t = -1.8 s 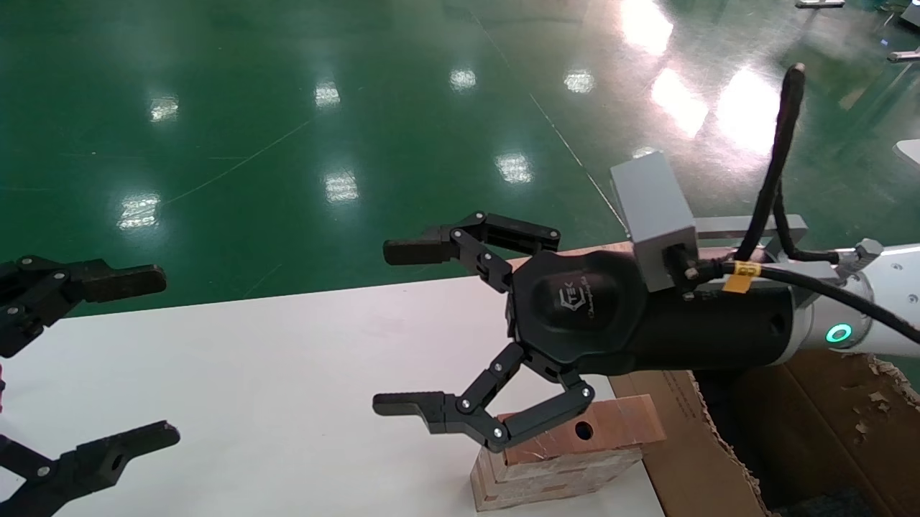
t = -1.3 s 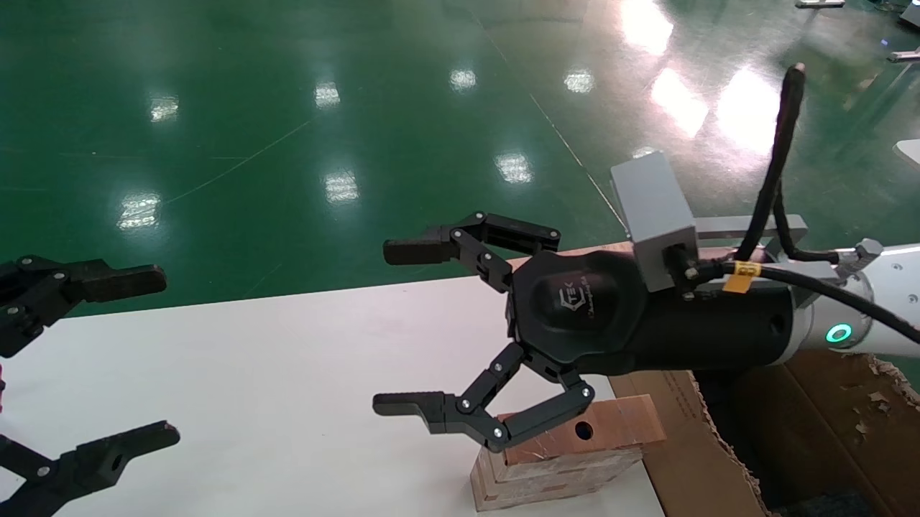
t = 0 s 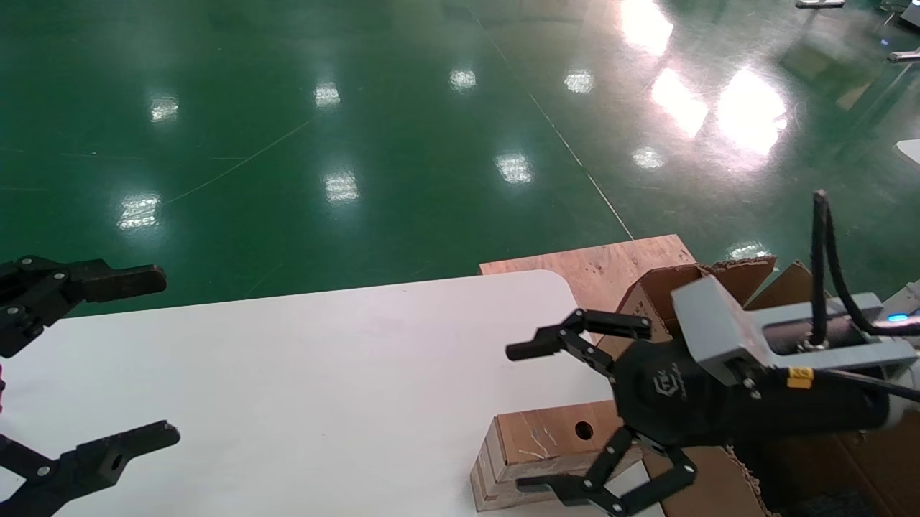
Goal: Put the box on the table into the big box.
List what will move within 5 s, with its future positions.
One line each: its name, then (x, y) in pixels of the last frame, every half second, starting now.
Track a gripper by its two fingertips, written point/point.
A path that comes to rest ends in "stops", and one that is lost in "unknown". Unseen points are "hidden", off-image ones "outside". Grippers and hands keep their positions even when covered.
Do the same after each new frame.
small brown cardboard box with a hole: (562, 454) (562, 454) (562, 454) (562, 454) (562, 454) (562, 454) (562, 454) (562, 454) (559, 449) (556, 413) (593, 275)
robot's left gripper: (75, 427)/(69, 289) (74, 427)/(69, 289) (74, 427)/(69, 289) (74, 427)/(69, 289) (74, 427)/(69, 289) (74, 427)/(69, 289) (74, 427)/(69, 289) (76, 425)/(70, 290) (89, 407)/(83, 299) (105, 373)/(101, 320) (109, 352)/(108, 339)
robot's right gripper: (515, 477)/(505, 371) (557, 497)/(543, 394) (557, 475)/(549, 383) (569, 469)/(562, 384) (589, 455)/(584, 378) (585, 451)/(581, 378) (580, 460)/(572, 387) (579, 461)/(571, 388) (574, 455)/(568, 394) (567, 428)/(565, 392) (622, 252)/(629, 229)

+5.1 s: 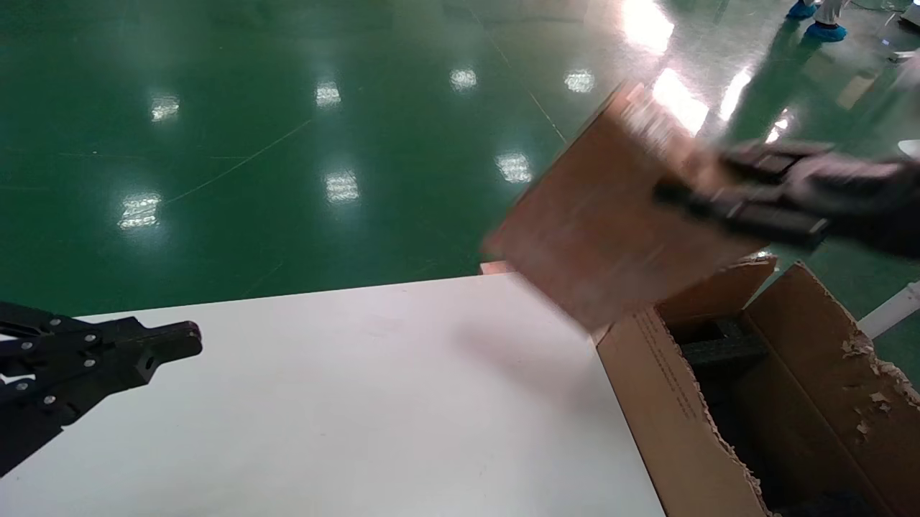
small brown cardboard box with a hole: (621, 211) (838, 205) (874, 372) (863, 351) (858, 349) (860, 374) (862, 392) (864, 398) (863, 405) (852, 410) (835, 421)
robot's right gripper: (661, 207)/(670, 186) (864, 203)/(882, 188) (907, 318)/outside (917, 301)/outside (901, 326)/outside (899, 354)/outside (897, 360)/outside (908, 376)/outside (901, 373)/outside (884, 380)/(907, 374) (860, 395)/(882, 390)

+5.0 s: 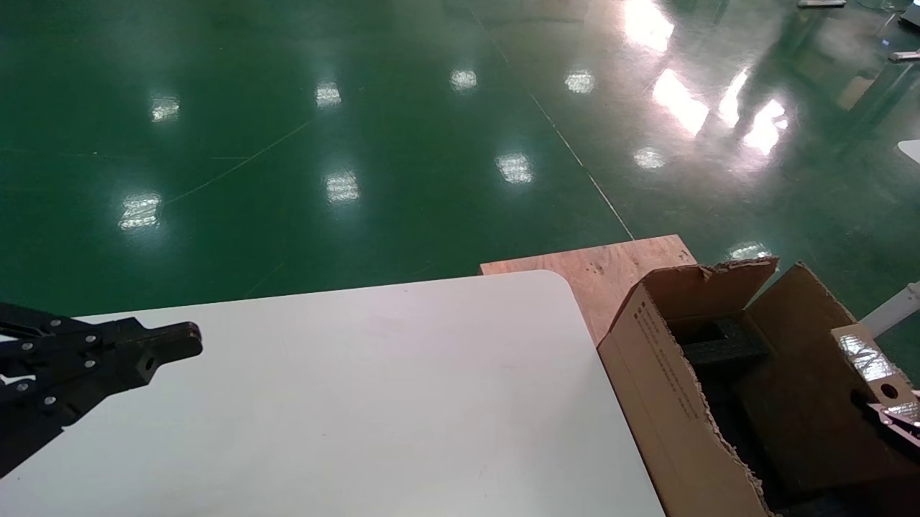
small brown cardboard box with a hole: (835, 421) (828, 434) (829, 437) (810, 423) (804, 422) (797, 425) (783, 439) (775, 452) stops
robot's left gripper: (109, 348)/(108, 342) (109, 348)/(108, 342) (108, 349)/(108, 340) (107, 364)/(104, 327) (94, 398)/(88, 303) (78, 421)/(72, 291) stops
robot's right gripper: (860, 395)/(882, 390) (845, 417)/(866, 412) (845, 421)/(866, 416) (844, 424)/(873, 418) (835, 419)/(880, 407) (791, 352)/(840, 327) (706, 265)/(752, 217) (632, 232)/(669, 167) (614, 232)/(647, 162) (552, 243)/(573, 162) (464, 288)/(473, 192)

